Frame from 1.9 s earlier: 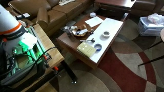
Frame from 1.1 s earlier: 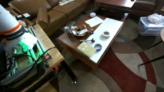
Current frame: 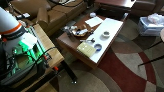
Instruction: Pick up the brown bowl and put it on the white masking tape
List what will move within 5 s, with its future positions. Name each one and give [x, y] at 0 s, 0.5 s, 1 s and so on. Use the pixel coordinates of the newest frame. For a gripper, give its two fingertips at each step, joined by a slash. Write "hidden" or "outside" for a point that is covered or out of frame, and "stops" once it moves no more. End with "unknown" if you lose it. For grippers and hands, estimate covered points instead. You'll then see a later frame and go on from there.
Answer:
gripper: [87, 9]/[85, 3] [86, 13]/[84, 6] [84, 28]/[83, 21] [84, 28]/[83, 22] [83, 31]/[82, 25] [85, 34]/[84, 28] [85, 35]/[84, 29] [84, 38]/[81, 32] [82, 36]/[79, 31] [84, 36]/[81, 31] [83, 35]/[81, 32]

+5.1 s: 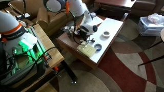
brown wooden bowl: [83, 29] [84, 27] [85, 25] [87, 23] [94, 23] [102, 24] [105, 25] [107, 27] [107, 28] [107, 29] [108, 30]
gripper: [83, 35]/[81, 32] [80, 32]/[80, 31] [80, 28]/[80, 28] [82, 27]/[82, 27] [90, 26]/[91, 25] [97, 28]/[97, 27] [99, 29]/[99, 28] [100, 32]/[101, 31] [101, 33]/[101, 33] [100, 35]/[101, 34] [101, 33]/[101, 32]

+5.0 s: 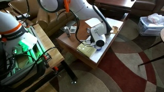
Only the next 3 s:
gripper: [101, 33]/[101, 32] [101, 33]/[101, 33] [101, 34]/[101, 33] [100, 33]/[100, 32] [101, 33]/[101, 32] [101, 36]/[102, 31] [101, 41]/[103, 34]

